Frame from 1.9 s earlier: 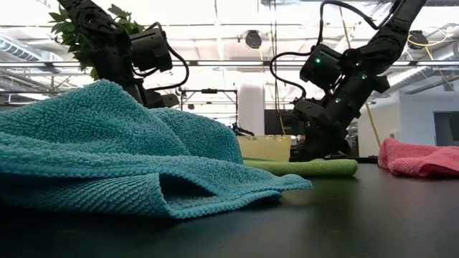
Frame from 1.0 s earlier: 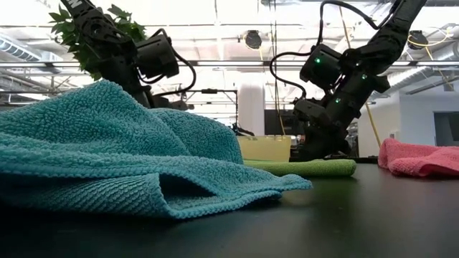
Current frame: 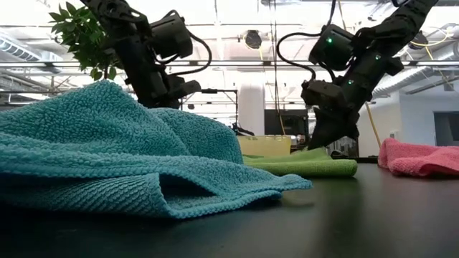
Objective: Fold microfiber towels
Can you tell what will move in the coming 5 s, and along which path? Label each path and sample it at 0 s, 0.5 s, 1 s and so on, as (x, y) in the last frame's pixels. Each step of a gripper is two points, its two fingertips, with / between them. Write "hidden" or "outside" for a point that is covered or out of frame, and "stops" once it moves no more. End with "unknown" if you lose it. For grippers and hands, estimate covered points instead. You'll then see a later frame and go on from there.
green microfiber towel: (254, 163) (252, 165) (251, 165) (251, 165) (250, 164) (249, 157) (248, 150) (248, 145) (250, 143) (250, 146) (248, 154)
left gripper: (178, 145)/(181, 143) (170, 148)/(178, 147) (168, 153)/(174, 152) (166, 157)/(171, 156) (166, 158)/(168, 157) (169, 145)/(171, 144) (172, 132)/(174, 131) (163, 124)/(165, 123) (150, 124)/(152, 123) (135, 132)/(138, 131) (125, 145)/(128, 144)
right gripper: (309, 151)/(307, 149) (321, 156)/(308, 154) (315, 158)/(307, 156) (310, 160)/(305, 159) (306, 159)/(303, 158) (306, 146)/(304, 144) (307, 132)/(305, 130) (314, 126)/(312, 124) (326, 125)/(324, 123) (333, 134)/(331, 132) (335, 149)/(332, 147)

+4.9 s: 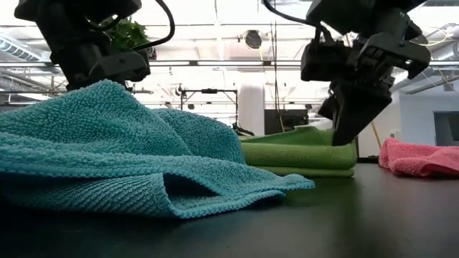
green microfiber towel: (248, 153) (247, 156) (251, 158) (247, 159) (244, 159) (242, 160) (242, 160) (242, 160) (246, 163) stops
left gripper: (127, 143)/(130, 142) (119, 153)/(123, 153) (131, 147)/(139, 145) (136, 142)/(144, 140) (142, 137)/(148, 135) (147, 135)/(152, 134) (149, 138)/(154, 136) (152, 140)/(156, 139) (153, 142)/(158, 141) (155, 144)/(159, 142) (157, 145)/(161, 143)
right gripper: (335, 148)/(332, 145) (337, 155)/(334, 153) (349, 161)/(344, 158) (333, 143)/(330, 140) (318, 124)/(315, 121) (308, 118)/(305, 115) (305, 129)/(302, 126) (302, 140)/(299, 137) (325, 157)/(322, 155) (317, 148)/(314, 146) (319, 149)/(317, 146)

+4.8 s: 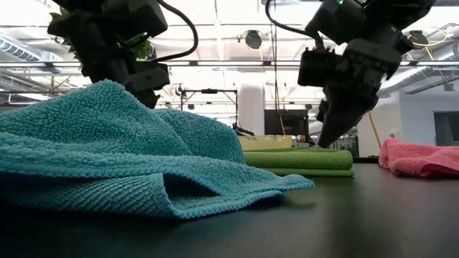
left gripper: (155, 144)/(159, 143) (160, 146)/(165, 145) (166, 149)/(170, 147) (166, 153)/(170, 151) (166, 155)/(170, 154) (162, 127)/(176, 124) (158, 134)/(176, 130) (158, 136)/(174, 133) (159, 144)/(173, 140) (161, 156)/(171, 151) (161, 156)/(171, 152)
right gripper: (321, 148)/(318, 145) (316, 152)/(313, 149) (310, 155)/(308, 153) (302, 144)/(300, 142) (310, 161)/(307, 158) (305, 147)/(306, 144) (321, 137)/(360, 129) (321, 157)/(339, 158) (317, 158)/(335, 164) (316, 160)/(332, 166) (318, 162)/(328, 166)

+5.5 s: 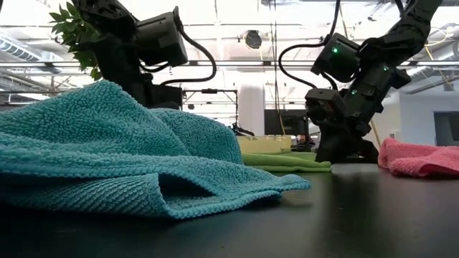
green microfiber towel: (242, 163) (242, 163) (242, 157) (233, 150) (226, 148) (227, 148) (232, 147) (250, 146) (260, 147) (261, 147) (279, 148)
left gripper: (164, 160)/(171, 156) (164, 160)/(171, 156) (166, 159)/(174, 156) (180, 156)/(187, 152) (170, 136)/(181, 132) (155, 139)/(167, 136) (150, 151)/(160, 148) (173, 153)/(182, 149) (186, 142)/(201, 138) (185, 144)/(199, 139) (187, 141)/(202, 136)
right gripper: (316, 163)/(321, 166) (316, 163)/(320, 165) (310, 140)/(314, 142) (288, 110)/(291, 112) (281, 105)/(284, 108) (286, 104)/(289, 107) (296, 103)/(299, 105) (318, 105)/(322, 106) (321, 104)/(325, 106) (324, 103)/(328, 105) (351, 100)/(355, 100)

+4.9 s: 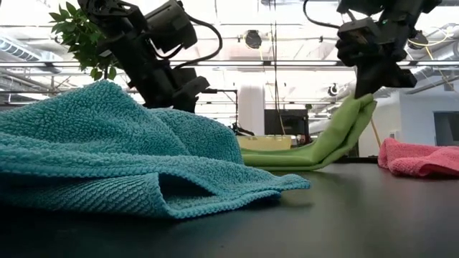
green microfiber towel: (281, 148) (273, 149) (255, 144) (252, 143) (243, 138) (231, 138) (224, 141) (220, 141) stops
left gripper: (186, 143)/(199, 138) (192, 134)/(211, 129) (197, 145)/(211, 140) (199, 154)/(208, 149) (201, 157)/(208, 152) (202, 157)/(209, 153) (184, 150)/(193, 146) (165, 149)/(175, 145) (169, 158)/(176, 154) (174, 158)/(181, 154) (172, 154)/(181, 151)
right gripper: (355, 99)/(359, 100) (333, 103)/(337, 103) (299, 99)/(303, 99) (292, 94)/(296, 95) (268, 80)/(271, 82) (234, 84)/(237, 88) (220, 97)/(223, 101) (217, 99)/(219, 103) (206, 98)/(209, 102) (195, 93)/(198, 101) (202, 82)/(205, 95)

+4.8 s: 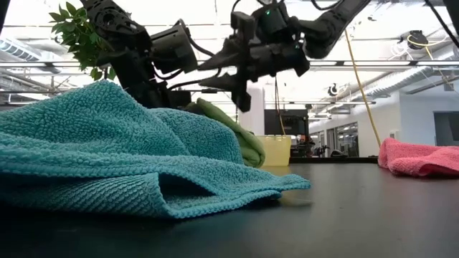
green microfiber towel: (218, 142) (218, 146) (217, 151) (218, 152) (216, 153) (213, 153) (211, 153) (207, 153) (201, 153) (202, 153) (206, 153)
left gripper: (174, 158)/(181, 154) (170, 150)/(180, 146) (161, 133)/(180, 129) (167, 129)/(192, 123) (177, 142)/(194, 137) (177, 148)/(189, 144) (177, 152)/(187, 148) (176, 157)/(184, 153) stops
right gripper: (197, 69)/(199, 84) (208, 101)/(214, 112) (215, 121)/(222, 132) (217, 125)/(224, 136) (218, 123)/(225, 133) (233, 127)/(240, 137) (242, 137)/(249, 147) (235, 143)/(244, 153) (223, 121)/(231, 134) (221, 105)/(226, 117) (227, 130)/(231, 140)

